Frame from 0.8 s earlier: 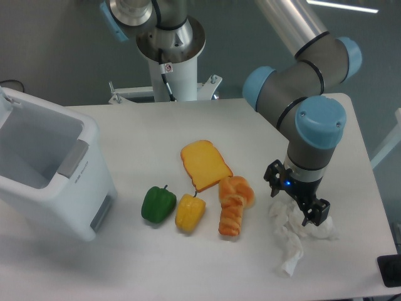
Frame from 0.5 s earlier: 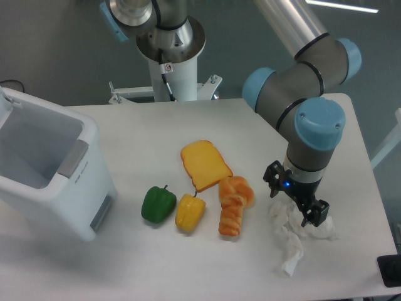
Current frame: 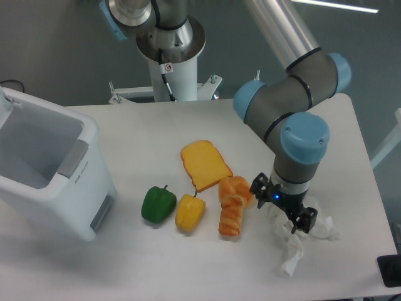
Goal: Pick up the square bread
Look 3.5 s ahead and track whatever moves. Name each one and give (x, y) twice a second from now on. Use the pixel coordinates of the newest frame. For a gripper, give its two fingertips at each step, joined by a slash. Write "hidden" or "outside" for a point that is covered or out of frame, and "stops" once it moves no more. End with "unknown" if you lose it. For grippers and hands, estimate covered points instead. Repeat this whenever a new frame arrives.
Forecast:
long twisted bread: (231, 216) (231, 216) (231, 216) (231, 216) (232, 216) (233, 217) (240, 221) (255, 228)
gripper: (293, 230)/(262, 206) (278, 227)/(245, 209) (260, 215)/(228, 200) (251, 215)/(220, 202) (249, 214)/(218, 201) (241, 210)/(228, 204) (244, 214)/(237, 211) (258, 221)/(254, 219)

